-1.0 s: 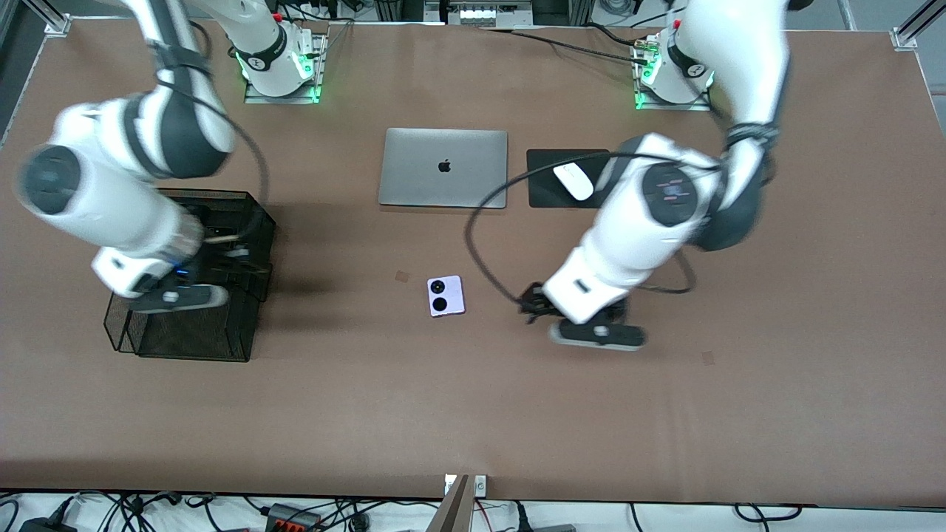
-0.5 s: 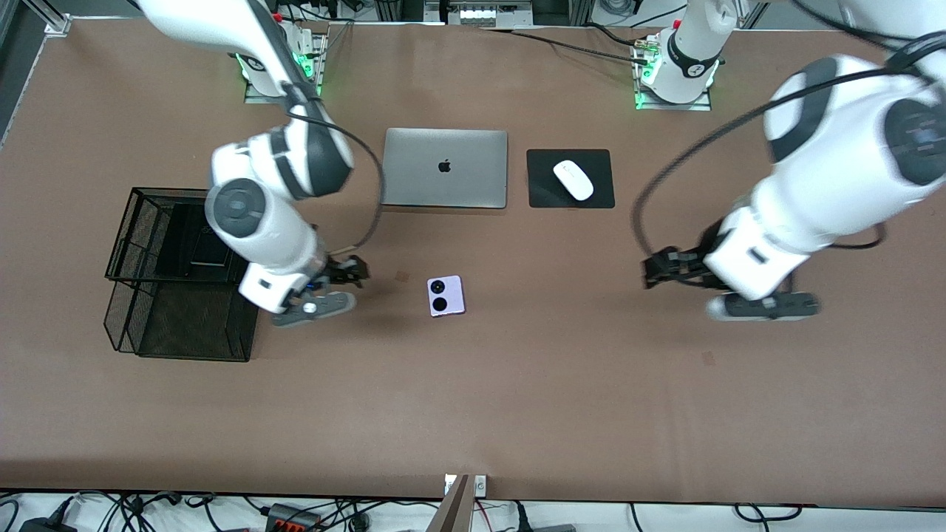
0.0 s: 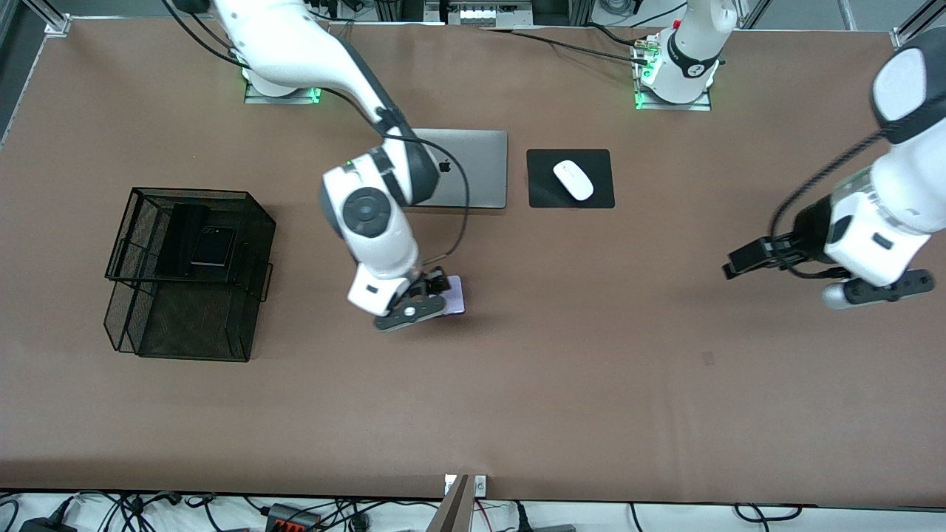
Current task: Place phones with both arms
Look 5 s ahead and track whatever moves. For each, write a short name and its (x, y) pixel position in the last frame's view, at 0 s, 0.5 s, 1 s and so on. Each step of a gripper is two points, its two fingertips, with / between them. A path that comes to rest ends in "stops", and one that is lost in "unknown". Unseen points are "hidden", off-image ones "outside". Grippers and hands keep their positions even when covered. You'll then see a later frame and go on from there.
lavender folded flip phone: (445, 296) hidden hidden hidden hidden (445, 296) hidden hidden hidden (275, 332) (184, 324)
robot's left gripper: (728, 273)/(776, 265) (785, 246)/(836, 232) (803, 242)/(857, 227) (804, 249)/(860, 240) (792, 244)/(846, 235) (791, 230)/(844, 220) (791, 232)/(844, 222) (782, 234)/(833, 227) (783, 232)/(835, 228) (780, 231)/(833, 229) (776, 217)/(829, 218)
robot's right gripper: (395, 311)/(436, 298) (421, 305)/(460, 294) (423, 302)/(461, 291) (424, 302)/(460, 291) (428, 304)/(465, 294) (425, 306)/(462, 295) (425, 306)/(461, 295) (428, 307)/(460, 297) (369, 332)/(406, 323) (253, 336)/(293, 323) (155, 330)/(194, 326)

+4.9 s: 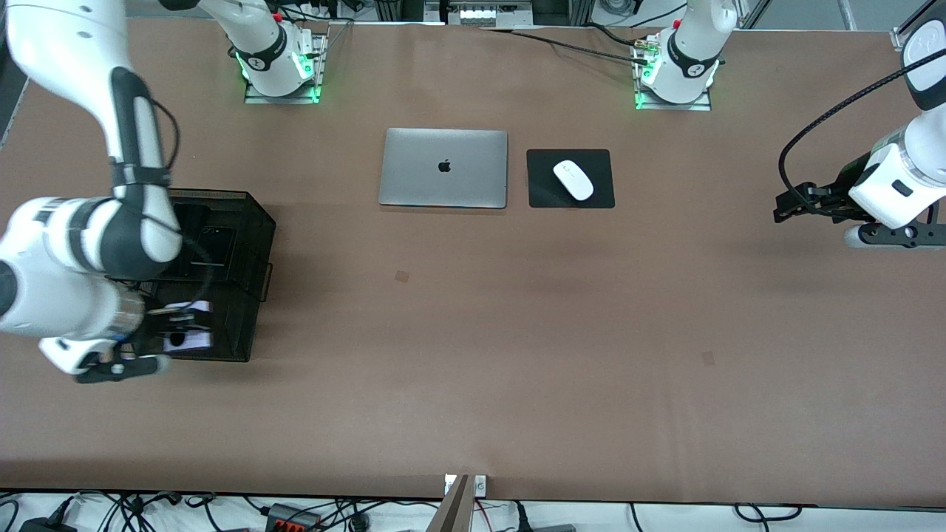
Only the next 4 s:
lavender folded flip phone: (188, 325) (170, 318) (180, 315) stops
robot's right gripper: (167, 332)/(206, 327) (153, 322)/(189, 320) (162, 319)/(197, 317) (151, 320)/(193, 318) (115, 307)/(161, 305) (82, 276)/(137, 276) (59, 255)/(117, 257) (37, 246)/(95, 249) (48, 218)/(107, 220)

